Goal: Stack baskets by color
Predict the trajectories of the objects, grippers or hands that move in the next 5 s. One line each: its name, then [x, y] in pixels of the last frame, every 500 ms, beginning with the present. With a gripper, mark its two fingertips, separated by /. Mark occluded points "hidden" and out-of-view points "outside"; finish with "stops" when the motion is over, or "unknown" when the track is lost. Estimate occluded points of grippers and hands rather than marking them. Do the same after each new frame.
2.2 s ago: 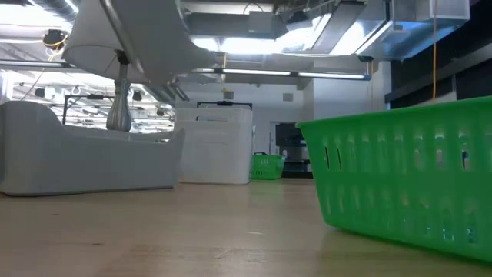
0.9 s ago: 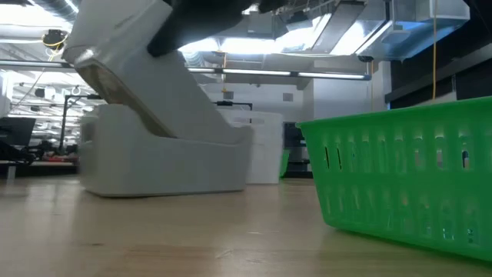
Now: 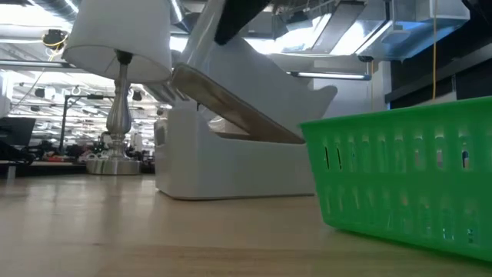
gray plastic bin: [241, 155] [258, 156] stops
gray plastic bin: [249, 78] [263, 117] [262, 137] stops
stack of white bins: [257, 147] hidden [257, 147] [257, 147] [257, 147] [257, 147] [257, 147] [257, 147] [221, 145] [191, 144] [186, 143]
robot's right gripper: [219, 40]/[219, 40] [234, 97]/[234, 97] [227, 90]/[222, 92] [279, 36]/[275, 44] [330, 28]/[333, 31] [370, 81]/[379, 80] [289, 86]/[298, 89] [289, 139]/[297, 140] [259, 150]/[267, 154] [232, 131]/[238, 136] [297, 138]/[305, 138]

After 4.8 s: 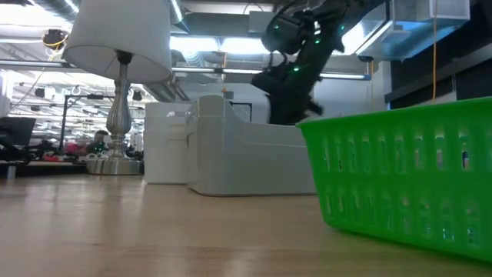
gray plastic bin: hidden hidden hidden hidden [367, 132] [344, 116] [305, 88] [265, 61] [260, 72] [262, 93] [265, 114]
robot's left gripper: outside outside outside outside outside outside [52, 1]/outside [52, 2]/outside [52, 2]/outside [52, 2]/outside [47, 4]/outside
robot's right gripper: [267, 133]/[275, 136] [327, 144]/[335, 141] [364, 163]/[372, 159] [363, 181]/[368, 180] [363, 169]/[363, 169] [338, 111]/[338, 111] [311, 67]/[311, 67] [263, 76]/[263, 76] [270, 110]/[270, 110] [291, 115]/[289, 115] [291, 116]/[283, 115]

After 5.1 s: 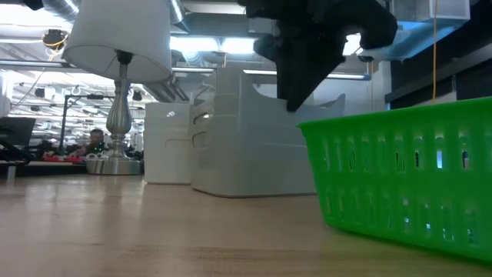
gray plastic bin: [266, 157] [266, 157] [266, 157] [296, 157] [336, 160] [346, 161] stops
gray plastic bin: [266, 138] [266, 138] [266, 138] [296, 141] [336, 147] [346, 148] stops
gray plastic bin: [265, 118] [265, 119] [265, 119] [296, 125] [336, 133] [346, 136] stops
robot's left gripper: [43, 6]/outside [38, 8]/[33, 1] [34, 6]/outside [36, 6]/outside [38, 7]/outside [38, 9]/[33, 2] [37, 9]/[31, 2] [37, 9]/[31, 2] [37, 9]/[31, 2] [32, 10]/[26, 4] [33, 10]/[26, 4]
robot's right gripper: [291, 109]/[282, 108] outside/[205, 0] [163, 34]/[164, 36] [196, 122]/[196, 122] [282, 132]/[282, 132] [304, 119]/[304, 119] [311, 68]/[310, 69] [313, 68]/[310, 69] [324, 57]/[321, 59] [344, 89]/[323, 97] [379, 143]/[354, 147]

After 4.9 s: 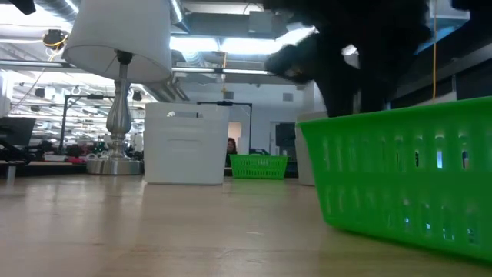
green slotted basket: [423, 177] [411, 171] [325, 97] [232, 19] [258, 68] [256, 101] [258, 136] [257, 150] [256, 153] [255, 153] [254, 159]
robot's left gripper: [33, 10]/[26, 4] [33, 10]/[26, 4] [27, 12]/[19, 6] outside outside [119, 10]/[119, 9] [119, 12]/[119, 12] [118, 13]/[118, 13] [116, 16]/[115, 16] stops
robot's right gripper: [371, 125]/[346, 131] [345, 164]/[340, 164] [268, 76]/[268, 76] [270, 14]/[270, 14] [289, 60]/[290, 60] [279, 97]/[279, 97] [278, 135]/[278, 135] [279, 147]/[281, 147] [275, 144]/[278, 145] stops

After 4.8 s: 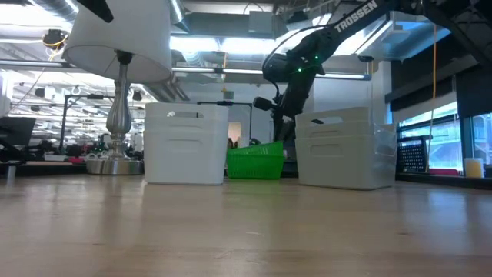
robot's left gripper: [114, 18]/[113, 18] [113, 18]/[113, 19] [36, 45]/[30, 43] outside outside outside outside outside outside outside outside
robot's right gripper: [274, 144]/[278, 145] [270, 132]/[274, 134] [239, 83]/[243, 85] outside outside outside outside outside outside outside outside

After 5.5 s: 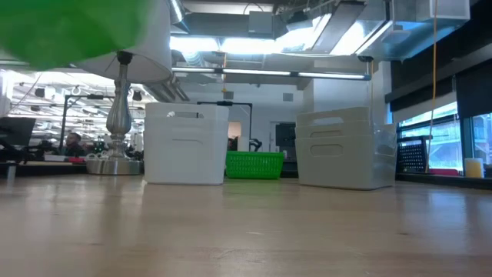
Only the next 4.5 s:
green slotted basket: [61, 14] [223, 2] [238, 15] [227, 9] [226, 5] [230, 2] [231, 1] [233, 0] [230, 8] [234, 43]
robot's left gripper: [108, 22]/[108, 22] outside [227, 1]/[227, 1] outside outside outside outside outside outside outside
robot's right gripper: outside outside outside outside outside outside outside outside outside [266, 44]/[266, 44]

